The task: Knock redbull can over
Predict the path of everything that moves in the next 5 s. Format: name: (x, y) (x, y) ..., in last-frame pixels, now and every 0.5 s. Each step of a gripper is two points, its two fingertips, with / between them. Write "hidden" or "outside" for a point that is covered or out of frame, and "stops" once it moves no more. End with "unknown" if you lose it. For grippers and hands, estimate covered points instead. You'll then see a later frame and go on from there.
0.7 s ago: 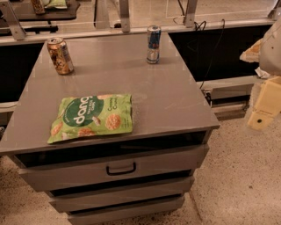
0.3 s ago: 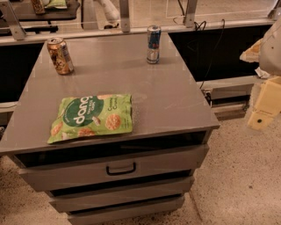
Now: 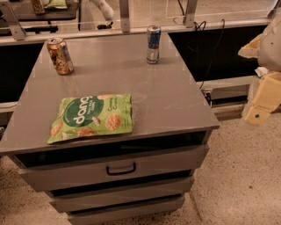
robot gripper: (246, 126)/(239, 53) (220, 104)/(220, 42) (203, 91)/(207, 36) (189, 82)/(197, 33) (181, 80)/(193, 32) (168, 70)/(186, 26) (158, 63)/(177, 23) (151, 59)/(170, 22) (148, 58)/(166, 25) (145, 61)/(163, 29) (139, 64)/(155, 31)

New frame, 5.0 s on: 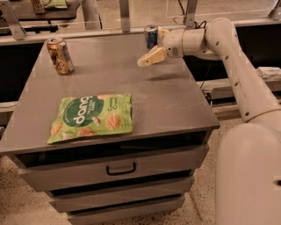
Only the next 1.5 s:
blue and silver Red Bull can: (152, 44) (134, 57) (129, 61) (129, 62)
robot gripper: (139, 64)/(155, 31) (130, 67)/(138, 31) (132, 67)/(139, 30) (139, 66)/(149, 29)

